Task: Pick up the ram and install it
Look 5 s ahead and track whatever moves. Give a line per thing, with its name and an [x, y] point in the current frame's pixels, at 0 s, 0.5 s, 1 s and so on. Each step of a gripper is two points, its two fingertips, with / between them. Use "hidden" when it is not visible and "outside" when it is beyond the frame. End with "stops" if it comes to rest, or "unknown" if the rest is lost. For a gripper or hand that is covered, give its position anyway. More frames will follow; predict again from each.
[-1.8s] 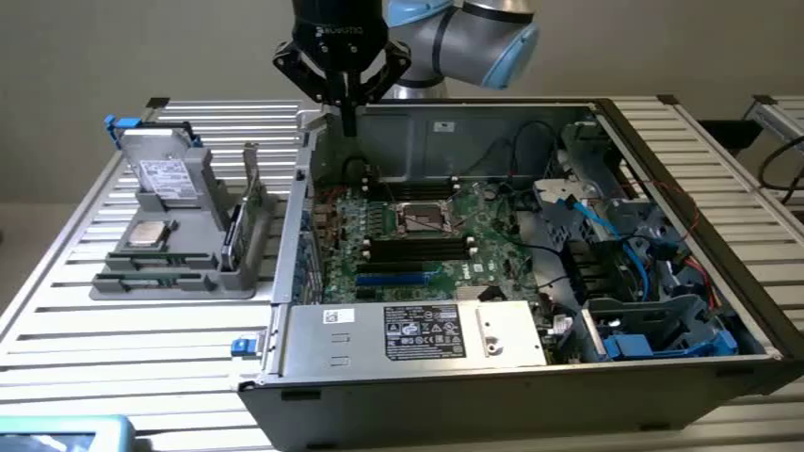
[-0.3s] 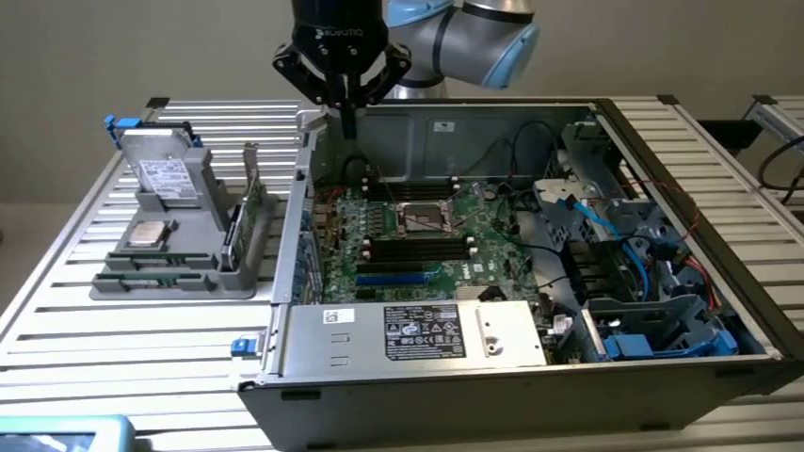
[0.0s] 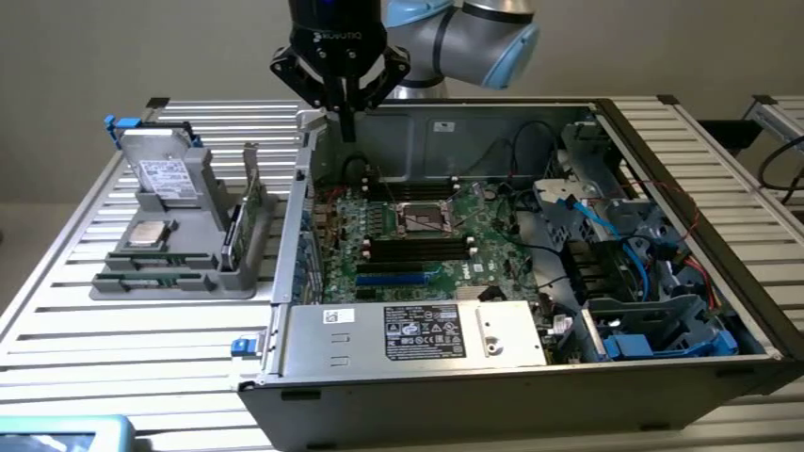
gripper: [350, 137]/[350, 137] [337, 142]/[336, 142] [316, 146]/[315, 146] [294, 150]/[293, 150] [271, 153]/[270, 153] [248, 156]/[248, 156] [226, 159]/[225, 159] [204, 163]/[203, 163] [183, 167]/[182, 167] [166, 172]/[166, 172] [151, 178]/[151, 178]

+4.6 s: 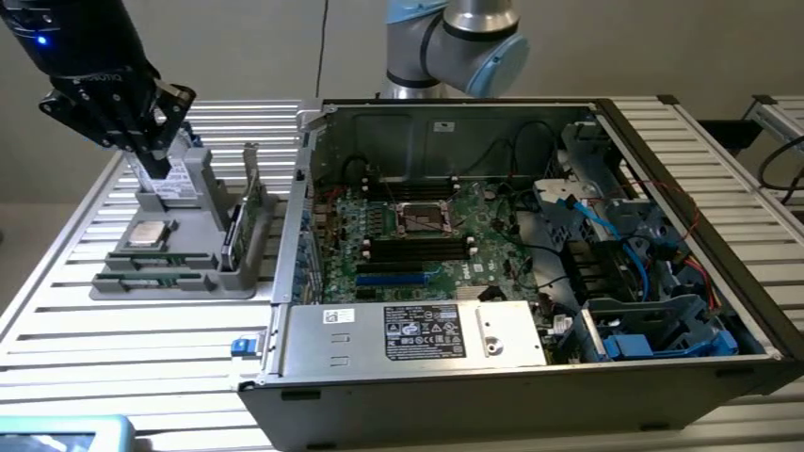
gripper: [163, 173]/[163, 173] [148, 179]/[148, 179] [135, 183]/[135, 183] stops

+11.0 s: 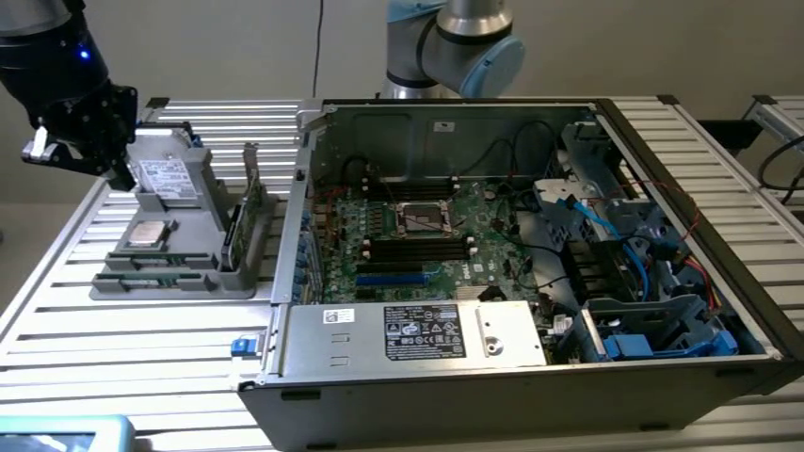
gripper: [124, 187]/[123, 187] [123, 187]/[123, 188] [122, 188]/[122, 188] [122, 188]/[122, 188] [124, 188]/[124, 188] [128, 184]/[122, 194] [133, 184]/[123, 202] [136, 190]/[126, 207] [137, 196]/[126, 213] [140, 202]/[130, 219] [143, 207]/[133, 224]

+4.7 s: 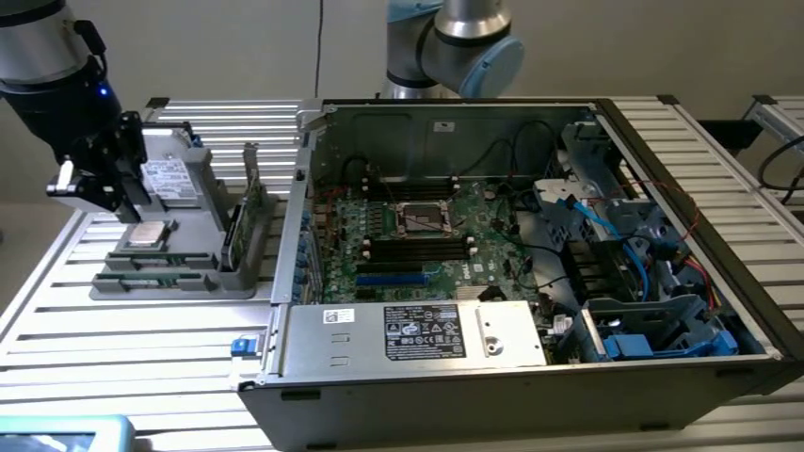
gripper: [141, 204]/[131, 221] [144, 209]/[135, 226] [147, 215]/[138, 232] [150, 221]/[141, 238] [151, 227]/[142, 244] [152, 232]/[143, 249] [153, 236]/[144, 254] [155, 241]/[147, 258] [157, 245]/[148, 263] [159, 250]/[150, 267] [161, 254]/[153, 271]

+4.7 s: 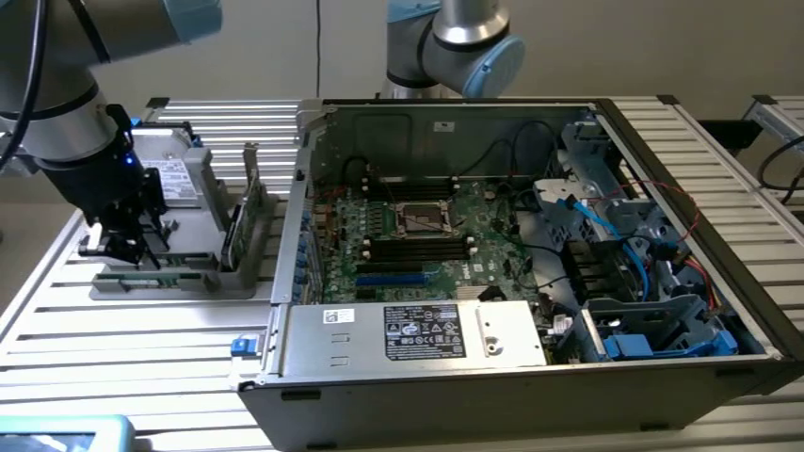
gripper: [160, 251]/[151, 269] [162, 256]/[154, 273] [164, 260]/[156, 278] [165, 263]/[157, 281] [166, 265]/[159, 283] [167, 267]/[159, 284] [168, 268]/[160, 285] [169, 269]/[161, 286] [169, 270]/[161, 287] [168, 274]/[163, 285] [163, 274]/[162, 275]

